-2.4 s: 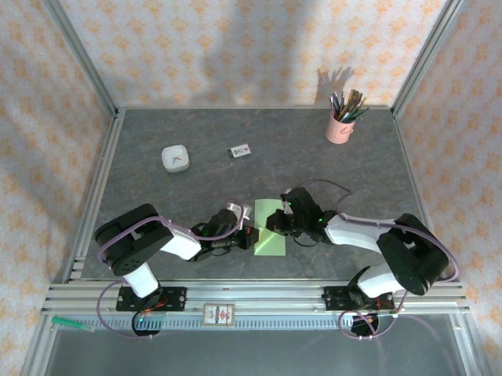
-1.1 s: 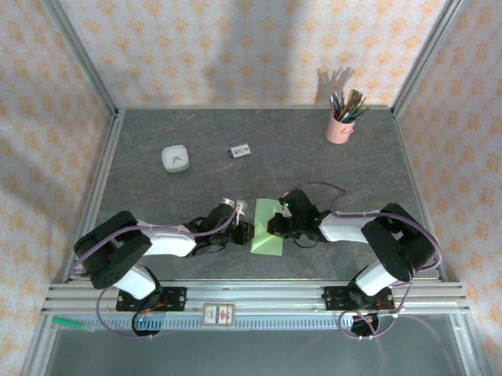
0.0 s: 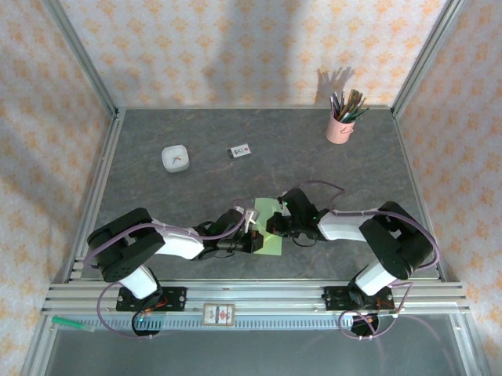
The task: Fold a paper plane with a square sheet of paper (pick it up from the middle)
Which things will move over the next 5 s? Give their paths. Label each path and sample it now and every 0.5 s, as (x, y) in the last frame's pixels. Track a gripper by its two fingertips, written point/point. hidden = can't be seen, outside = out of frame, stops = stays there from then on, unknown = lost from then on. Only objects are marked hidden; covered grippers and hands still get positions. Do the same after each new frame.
robot's left gripper: (264, 241)/(265, 241) (261, 241)/(262, 241) (254, 247)/(255, 247) (261, 240)/(262, 240) (262, 242)/(262, 242) (257, 246)/(257, 246) stops
robot's right gripper: (268, 228)/(268, 228) (267, 228)/(267, 228) (267, 228)/(267, 228) (267, 227)/(267, 227) (267, 227)/(267, 227) (266, 227)/(266, 227) (265, 226)/(265, 226) (264, 221)/(265, 222) (260, 237)/(260, 237) (259, 238)/(259, 238) (264, 233)/(264, 233)

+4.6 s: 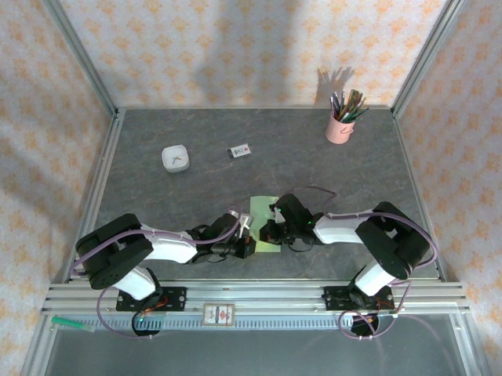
robot's left gripper: (255, 246)/(255, 246) (255, 246)/(255, 247) (255, 246)/(255, 246) (255, 246)/(255, 246) (254, 246)/(255, 246) (248, 249)/(248, 249) (239, 236)/(242, 236) (244, 227)/(251, 226) (251, 220)/(260, 220) (254, 221)/(261, 221) (253, 225)/(258, 225)
robot's right gripper: (260, 237)/(260, 237) (265, 231)/(265, 231) (274, 224)/(274, 224) (280, 208)/(280, 208) (268, 229)/(268, 229) (267, 228)/(267, 228) (265, 225)/(265, 225) (274, 213)/(278, 214) (274, 218)/(279, 218) (277, 222)/(285, 224) (274, 237)/(283, 239)

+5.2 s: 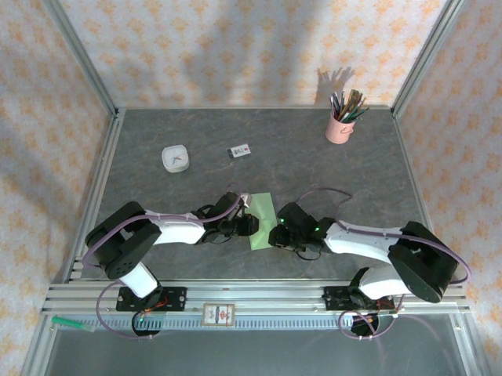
green sheet of paper: (261, 222) (258, 220) (258, 220) (257, 219) (257, 218) (257, 218) (257, 218) (269, 181) (265, 210) (261, 213) (259, 214)
robot's left gripper: (253, 225)/(258, 225) (253, 226)/(257, 226) (252, 226)/(257, 227) (252, 226)/(257, 227) (251, 226)/(256, 226) (251, 226)/(256, 226) (252, 225)/(258, 225) (241, 176)/(251, 174) (210, 187)/(219, 183) (220, 196)/(228, 193) (252, 195)/(257, 193)
robot's right gripper: (272, 240)/(281, 242) (267, 237)/(276, 239) (268, 237)/(277, 239) (264, 234)/(274, 236) (261, 226)/(272, 227) (267, 232)/(274, 233) (273, 232)/(273, 232) (284, 193)/(284, 193) (262, 229)/(262, 229) (258, 235)/(258, 235) (256, 235)/(256, 235)

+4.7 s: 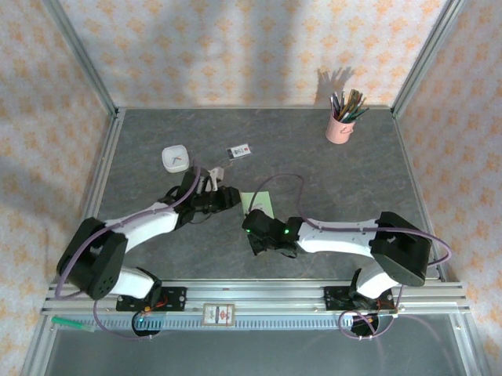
robot's left gripper: (236, 199)/(241, 197) (256, 195)/(262, 193) (256, 201)/(261, 200) stops
robot's right gripper: (257, 236)/(257, 236) (255, 233)/(255, 233) (252, 230)/(253, 229) (253, 230)/(254, 229) (260, 225)/(261, 225) (262, 221)/(263, 221) stops

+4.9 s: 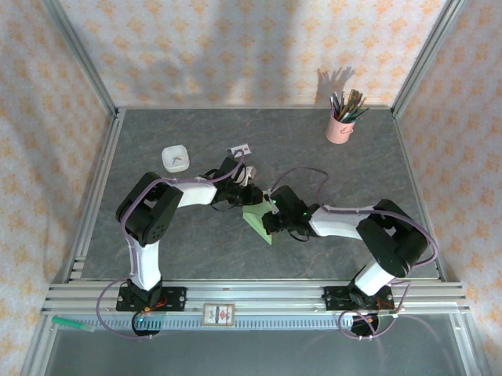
robot's left gripper: (257, 200)/(262, 199) (257, 200)/(262, 199) (257, 200)/(262, 199) (258, 195)/(264, 194) (254, 197)/(255, 197) (260, 214)/(261, 214) (257, 218)/(257, 218) (254, 220)/(254, 220) (262, 229)/(262, 229) (260, 238)/(261, 238) (265, 235)/(265, 235)

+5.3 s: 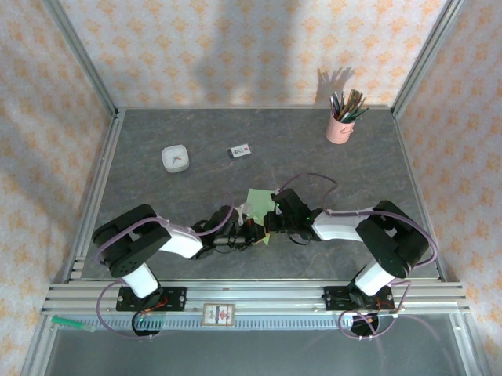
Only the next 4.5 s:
robot's left gripper: (268, 234)/(268, 234) (267, 238)/(267, 237) (270, 238)/(270, 238) (270, 239)/(271, 239) (268, 238)/(268, 237) (267, 235)/(267, 235) (265, 235)/(265, 235) (262, 231)/(262, 231) stops

